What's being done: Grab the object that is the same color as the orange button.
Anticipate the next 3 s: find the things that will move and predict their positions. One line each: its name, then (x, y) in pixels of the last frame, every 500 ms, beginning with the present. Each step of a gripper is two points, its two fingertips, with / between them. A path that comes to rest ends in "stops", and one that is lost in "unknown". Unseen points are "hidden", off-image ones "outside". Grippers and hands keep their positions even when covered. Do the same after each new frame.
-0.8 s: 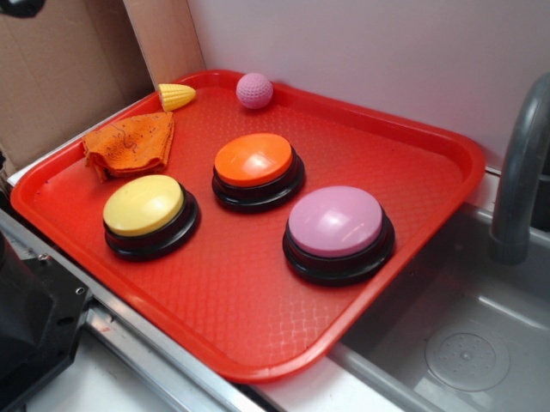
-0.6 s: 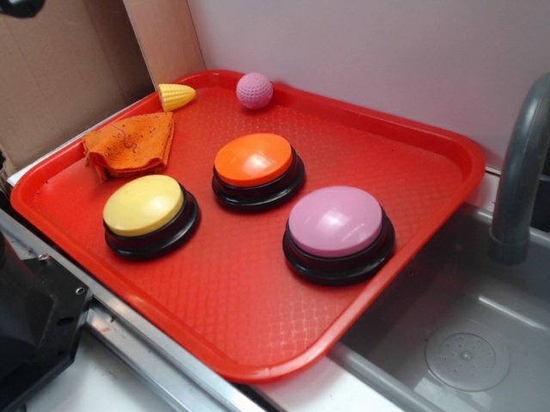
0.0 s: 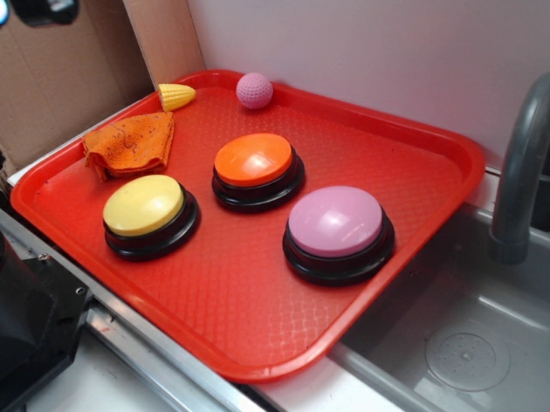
orange folded cloth: (131, 144) (131, 144) (131, 144) (131, 144) (131, 144) (132, 143) (127, 129)
robot's right gripper: (5, 34)/(63, 30) (54, 84)/(118, 65) (70, 125)/(129, 106) (96, 150)/(150, 132) (101, 158)/(147, 141) (112, 152)/(136, 144) (112, 126)/(129, 122)

